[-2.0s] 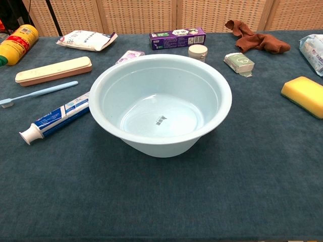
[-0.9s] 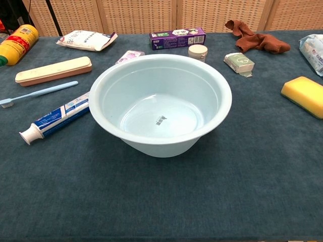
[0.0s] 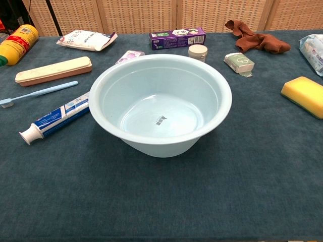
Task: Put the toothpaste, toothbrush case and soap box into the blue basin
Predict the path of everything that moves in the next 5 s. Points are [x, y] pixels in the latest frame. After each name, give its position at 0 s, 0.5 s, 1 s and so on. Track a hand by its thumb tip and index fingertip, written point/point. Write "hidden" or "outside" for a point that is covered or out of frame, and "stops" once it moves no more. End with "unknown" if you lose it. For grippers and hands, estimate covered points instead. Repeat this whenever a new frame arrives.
blue and white toothpaste tube: [61, 115] [61, 115] [61, 115] [61, 115] [61, 115] [61, 116] [63, 120] [65, 118] [61, 110] [46, 92] [36, 59]
five-fingered robot hand: outside outside [10, 128]/[23, 81] [37, 133]/[46, 90] [58, 132]/[66, 92] [65, 138]/[72, 101] [67, 136]/[72, 108] [67, 130]/[70, 108] [60, 122]/[63, 101] [35, 102]/[40, 83] [19, 69]/[24, 46]

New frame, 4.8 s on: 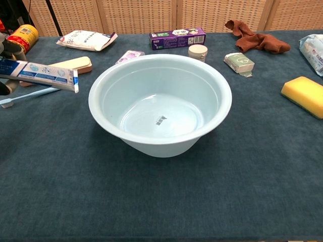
blue and white toothpaste tube: [34, 73] [40, 39] [74, 32] [117, 43] [154, 81] [158, 112] stops
five-fingered robot hand: [18, 82]/[23, 62] [20, 49]/[25, 24] [57, 42]/[63, 17] [103, 52]/[109, 28] [139, 79]/[148, 47] [126, 93]/[141, 42] [90, 87]/[107, 38] [57, 77]/[74, 33] [35, 70]/[49, 30] [36, 71]/[45, 35] [45, 77]/[52, 44]

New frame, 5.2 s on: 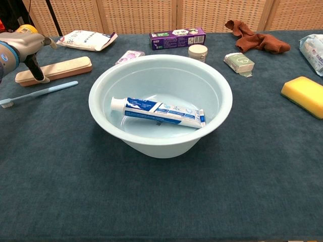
pink toothbrush case: [53, 71] [53, 71] [54, 72] [56, 71] [62, 61] [64, 53] [62, 39] [70, 16] [105, 0] [148, 13] [161, 44]
five-fingered robot hand: [49, 80]/[56, 48] [47, 83]/[52, 53] [46, 87]/[50, 62] [48, 85]/[51, 64] [50, 72]/[52, 51] [49, 62]/[51, 41] [46, 47]/[47, 25] [49, 21]/[51, 7] [74, 1]/[80, 0] [111, 14]/[120, 7] [130, 50]/[141, 25]

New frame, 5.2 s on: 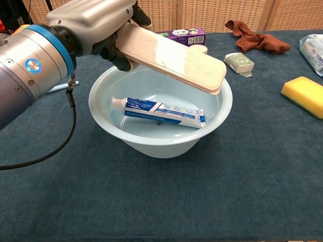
pink toothbrush case: [167, 56] [152, 88] [154, 102] stops
translucent purple soap box: [129, 59] [129, 59] [129, 59] [129, 59] [129, 59] [129, 59] [129, 59] [129, 59] [130, 59] [133, 59] [135, 56]
five-fingered robot hand: [138, 65]/[150, 32] [129, 73]/[142, 44] [111, 62]/[125, 19] [90, 47]/[100, 1] [92, 57]/[102, 18] [101, 68]/[112, 35] [112, 64]/[123, 33] [118, 65]/[131, 39] [121, 68]/[134, 46] [124, 68]/[137, 50] [127, 66]/[140, 48]

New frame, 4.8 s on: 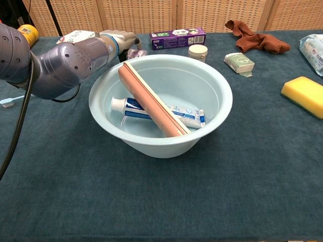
pink toothbrush case: [154, 102] [154, 102] [154, 102] [154, 102] [154, 102] [154, 102] [154, 102] [148, 105] [139, 111] stops
translucent purple soap box: [135, 57] [135, 54] [136, 38] [138, 15] [153, 0] [189, 14] [188, 59] [181, 88] [191, 115] stops
five-fingered robot hand: [127, 67]/[140, 49] [127, 65]/[139, 45] [129, 54]/[140, 26] [133, 30]/[145, 3] [146, 10]/[166, 0] [176, 38]/[207, 7] [172, 84]/[208, 34] [156, 96]/[189, 46] [120, 90]/[155, 38] [48, 63]/[82, 9] [7, 72]/[19, 24]

